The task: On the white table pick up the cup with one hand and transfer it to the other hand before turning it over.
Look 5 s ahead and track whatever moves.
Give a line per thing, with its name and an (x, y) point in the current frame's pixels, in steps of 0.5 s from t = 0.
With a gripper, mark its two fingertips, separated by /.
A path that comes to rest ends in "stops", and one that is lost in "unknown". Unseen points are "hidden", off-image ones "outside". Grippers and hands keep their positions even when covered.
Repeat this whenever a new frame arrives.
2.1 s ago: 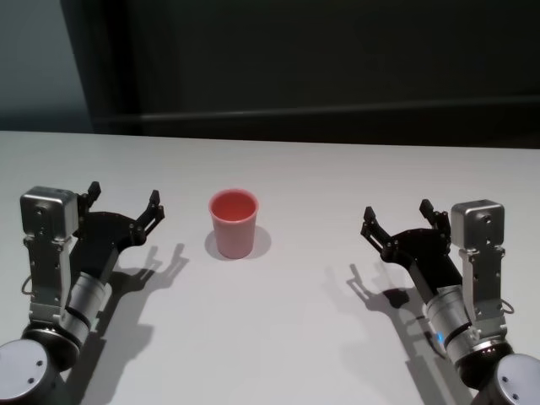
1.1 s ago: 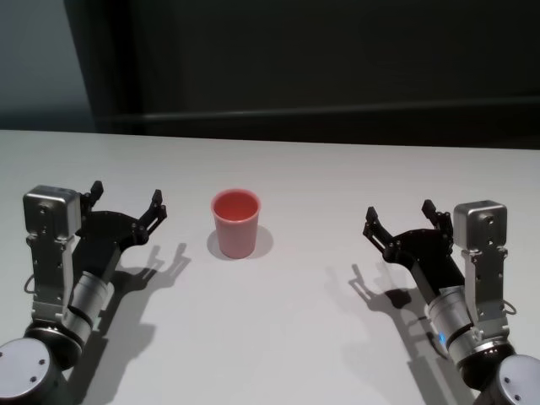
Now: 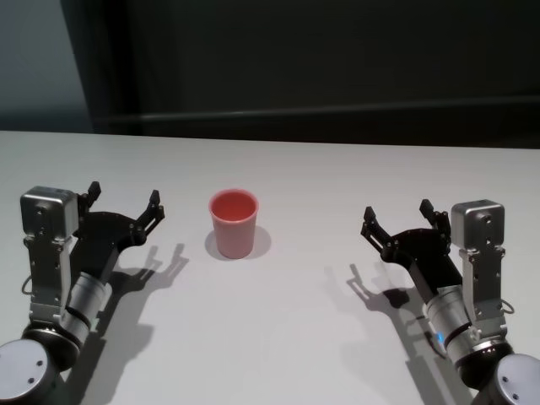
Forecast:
robot's left gripper: (94, 178)/(150, 187) (94, 178)/(150, 187) (94, 178)/(150, 187) (94, 178)/(150, 187) (95, 177)/(151, 186) (107, 161)/(161, 180) (137, 146)/(184, 183) (171, 153)/(205, 201) (198, 173)/(218, 228) (215, 187)/(223, 243) (232, 192)/(232, 247)

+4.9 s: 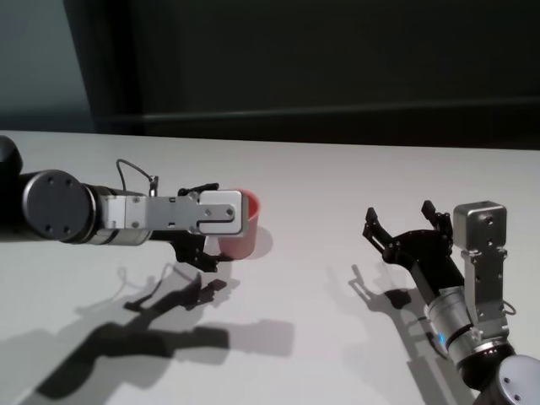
pink plastic cup: (235, 223) (235, 223) (235, 223) (235, 223) (235, 223) (235, 223) (232, 221) (237, 198) (250, 178) (264, 159) (274, 133)
robot's left gripper: (230, 191)/(231, 247) (245, 192)/(241, 247) (249, 193)/(242, 247) (248, 200)/(237, 252) (246, 210)/(234, 259) (245, 218)/(236, 254) (242, 224)/(238, 242) (247, 217)/(247, 223) (266, 195)/(267, 199) (276, 173)/(278, 177) (285, 144)/(287, 148)

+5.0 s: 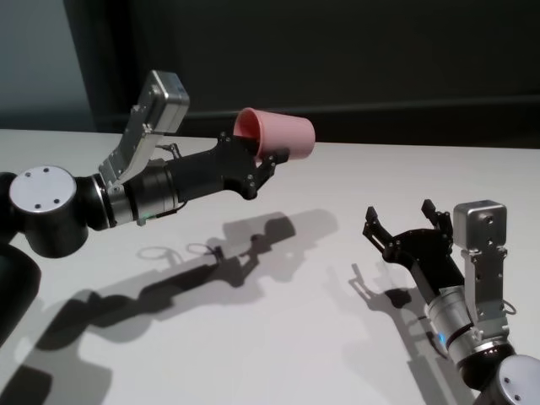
pink plastic cup: (274, 135) (276, 116) (289, 109) (309, 94) (326, 98) (344, 104) stops
robot's left gripper: (284, 147)/(286, 151) (289, 123)/(292, 126) (302, 110)/(304, 113) (319, 97)/(321, 100) (335, 91)/(337, 94) (354, 99)/(356, 102) (360, 106)/(363, 109) stops
robot's right gripper: (372, 209)/(425, 203) (372, 209)/(425, 203) (372, 209)/(425, 203) (372, 209)/(425, 203) (372, 209)/(425, 203) (372, 209)/(425, 203) (372, 209)/(425, 203) (372, 209)/(425, 203) (372, 208)/(425, 202) (380, 199)/(430, 198) (396, 178)/(430, 191)

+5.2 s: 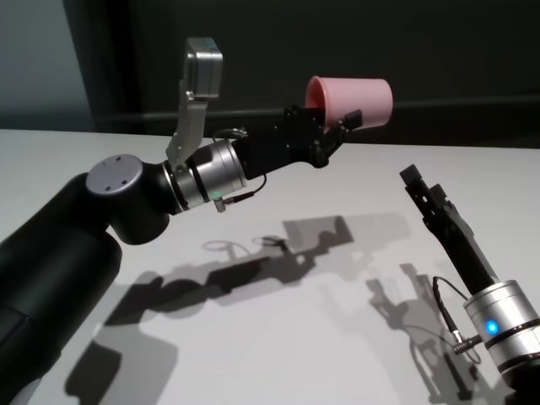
robot's right gripper: (403, 169)/(429, 188) (415, 153)/(422, 178) (427, 132)/(419, 160) (425, 101)/(410, 131) (423, 78)/(403, 108) (419, 74)/(398, 104) (407, 82)/(386, 112) (400, 85)/(379, 115) (395, 83)/(373, 113) (394, 81)/(370, 110) (391, 82)/(367, 112)

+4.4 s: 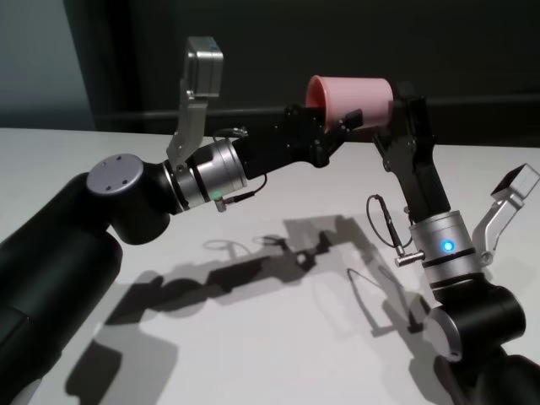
robot's right gripper: (394, 81)/(370, 111) (392, 82)/(368, 111) (387, 84)/(363, 114) (381, 84)/(357, 113) (377, 82)/(353, 111) (375, 82)/(350, 111) (372, 82)/(348, 111) (371, 82)/(347, 110) (371, 82)/(347, 110) (369, 84)/(348, 108) (368, 85)/(349, 107)

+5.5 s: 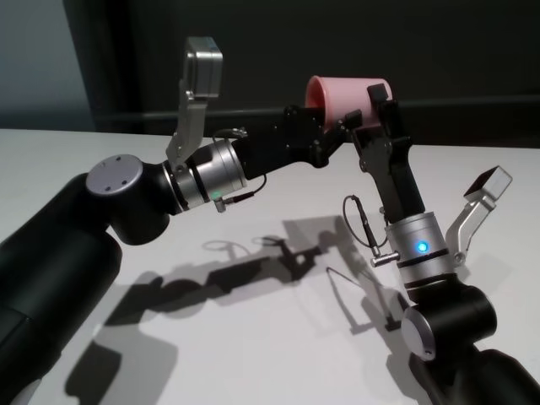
robot's left gripper: (358, 105)/(360, 107) (358, 102)/(363, 108) (357, 96)/(370, 112) (345, 92)/(368, 120) (328, 94)/(357, 130) (302, 100)/(335, 135) (250, 105)/(290, 132) (194, 119)/(241, 136) (154, 136)/(204, 145) (137, 153)/(188, 158) (130, 162)/(181, 166)

